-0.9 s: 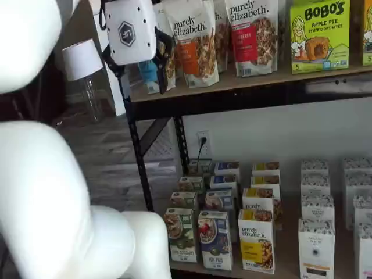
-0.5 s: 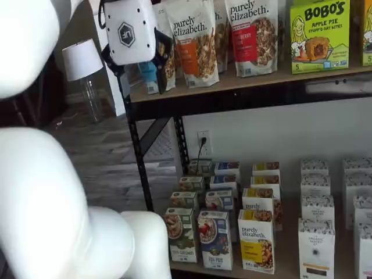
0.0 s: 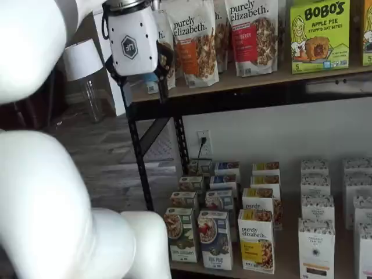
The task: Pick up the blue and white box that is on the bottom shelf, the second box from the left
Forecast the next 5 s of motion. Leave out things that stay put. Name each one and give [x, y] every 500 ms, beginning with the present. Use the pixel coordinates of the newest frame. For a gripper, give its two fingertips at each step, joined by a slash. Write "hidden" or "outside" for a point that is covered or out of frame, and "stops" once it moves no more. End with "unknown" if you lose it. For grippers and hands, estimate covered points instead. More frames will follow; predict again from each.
gripper: [130, 100]/[162, 98] [136, 116]/[167, 115] [142, 136]/[171, 135] [152, 154]/[180, 153] [160, 166]/[186, 165] [161, 178]/[186, 178] [162, 188]/[186, 189] [167, 191]/[190, 192] [177, 195]/[200, 196] [183, 200]/[206, 202] [184, 205]/[206, 206]

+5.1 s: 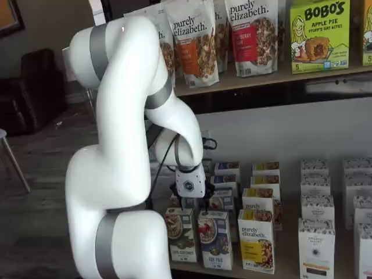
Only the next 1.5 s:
gripper: [185, 206]/[207, 207] [188, 208]/[210, 208] [193, 210]/[214, 210] [197, 210]/[217, 211]

